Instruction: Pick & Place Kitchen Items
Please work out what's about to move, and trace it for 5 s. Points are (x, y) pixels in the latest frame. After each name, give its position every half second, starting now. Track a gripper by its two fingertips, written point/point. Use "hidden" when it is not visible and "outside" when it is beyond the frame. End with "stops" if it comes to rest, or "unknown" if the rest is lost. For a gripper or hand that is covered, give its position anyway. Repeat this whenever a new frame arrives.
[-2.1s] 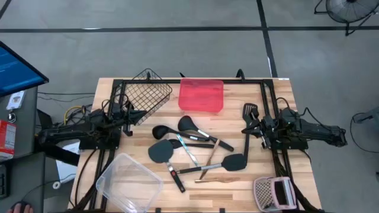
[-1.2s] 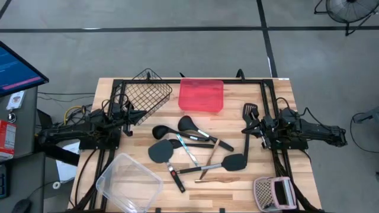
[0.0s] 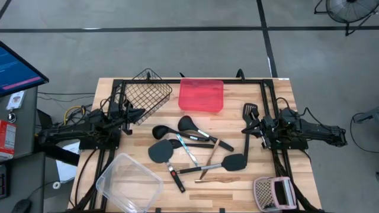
robot's left gripper: (146, 110)/(146, 110) (146, 110)/(146, 110) (142, 107)/(142, 107) (137, 97)/(137, 98) (134, 95)/(135, 99) (143, 91)/(146, 96) (133, 85)/(136, 90) (132, 89)/(135, 94) (139, 95)/(142, 99) (142, 98)/(144, 102) (142, 98)/(144, 101)
robot's right gripper: (241, 132)/(241, 131) (243, 130)/(243, 129) (257, 123)/(257, 122) (260, 114)/(260, 113) (260, 93)/(261, 91) (254, 83)/(260, 77) (250, 69)/(260, 65) (240, 74)/(250, 71) (235, 86)/(244, 84) (241, 95)/(251, 94) (242, 108)/(251, 107)

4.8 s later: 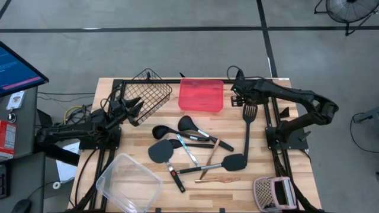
black slotted spatula: (248, 130) (248, 130) (248, 130) (248, 130) (248, 130) (248, 130) (245, 131) (243, 131) (240, 124) (241, 114) (233, 97)
robot's right gripper: (242, 103)/(251, 102) (242, 115)/(252, 114) (244, 127)/(253, 125) (241, 130)/(251, 129) (241, 130)/(250, 129) (241, 131)/(250, 129) (240, 131)/(245, 130) (241, 129)/(243, 129) (237, 123)/(240, 122) (239, 113)/(242, 112) (230, 95)/(232, 94)

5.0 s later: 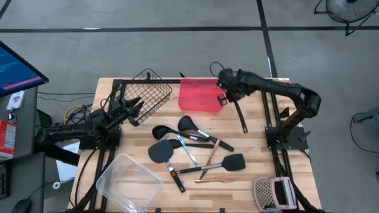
black slotted spatula: (234, 98) (217, 83) (196, 74) (181, 74) (165, 73) (155, 74) (155, 74) (155, 74) (152, 76) (140, 72) (140, 74)
robot's left gripper: (142, 98)/(144, 101) (142, 98)/(144, 101) (142, 98)/(144, 101) (141, 97)/(144, 102) (146, 97)/(150, 104) (155, 93)/(160, 102) (164, 88)/(169, 99) (166, 89)/(169, 94) (168, 92)/(168, 92) (161, 91)/(161, 91) (155, 100)/(155, 100)
robot's right gripper: (231, 97)/(234, 96) (215, 86)/(217, 84) (193, 77)/(195, 75) (176, 75)/(177, 72) (159, 79)/(160, 76) (155, 80)/(155, 77) (153, 81)/(154, 77) (153, 80)/(154, 77) (153, 79)/(155, 75) (172, 81)/(175, 71) (182, 83)/(185, 74)

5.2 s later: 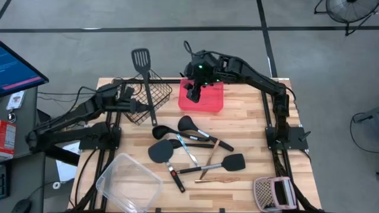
black slotted spatula: (146, 82) (148, 90) (149, 98) (143, 83) (119, 56) (125, 57) (127, 56) (131, 57) (136, 59) (142, 61) (143, 62)
robot's left gripper: (153, 107)/(153, 107) (139, 128)/(139, 128) (145, 123)/(145, 123) (149, 100)/(149, 100) (140, 69)/(140, 69) (148, 66)/(148, 66) (153, 66)/(153, 66) (153, 64)/(153, 64) (159, 64)/(159, 64) (164, 66)/(164, 66) (165, 67)/(165, 67)
robot's right gripper: (184, 87)/(187, 79) (188, 89)/(190, 82) (190, 89)/(192, 82) (190, 90)/(193, 83) (189, 88)/(191, 82) (189, 88)/(191, 82) (196, 86)/(198, 80) (209, 79)/(211, 73) (217, 79)/(219, 74) (223, 79)/(226, 74) (220, 80)/(223, 75)

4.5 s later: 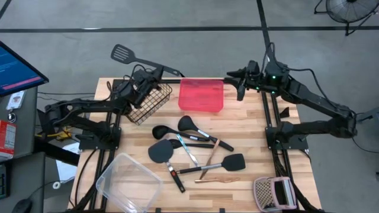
black slotted spatula: (142, 61) (143, 62) (144, 63) (145, 64) (145, 65) (146, 67) (150, 69) (150, 69) stops
robot's left gripper: (164, 66)/(164, 66) (165, 67)/(165, 67) (165, 69)/(165, 68) (166, 70)/(166, 70) (166, 70)/(166, 70) (168, 72)/(168, 72) (171, 74)/(170, 74) stops
robot's right gripper: (223, 79)/(226, 74) (220, 80)/(223, 75) (220, 80)/(223, 75) (220, 80)/(223, 75) (219, 82)/(222, 77) (217, 80)/(220, 76) (192, 79)/(194, 74) (180, 84)/(182, 79) (179, 84)/(180, 80) (177, 85)/(179, 82) (178, 84)/(178, 84)

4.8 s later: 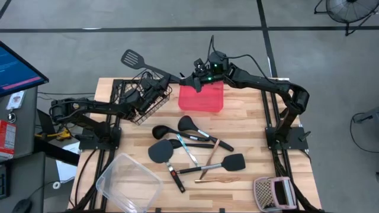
black slotted spatula: (149, 67) (154, 66) (159, 65) (163, 64) (154, 85) (153, 90) (153, 93) (153, 99) (151, 99) (149, 97) (149, 96)
robot's left gripper: (170, 74)/(170, 74) (172, 75)/(172, 75) (173, 79)/(172, 78) (161, 93)/(156, 95) (132, 86)/(127, 89) (132, 86)/(127, 89) (132, 85)/(127, 88) (132, 85)/(127, 88) (132, 85)/(127, 88) (132, 85)/(127, 88) (135, 92)/(131, 95)
robot's right gripper: (178, 84)/(179, 83) (178, 84)/(178, 84) (183, 71)/(183, 71) (189, 79)/(189, 79) (181, 92)/(181, 91) (180, 93)/(180, 93) (179, 94)/(179, 94) (176, 93)/(176, 92) (168, 84)/(169, 81) (165, 77)/(168, 70) (196, 96)/(199, 89)

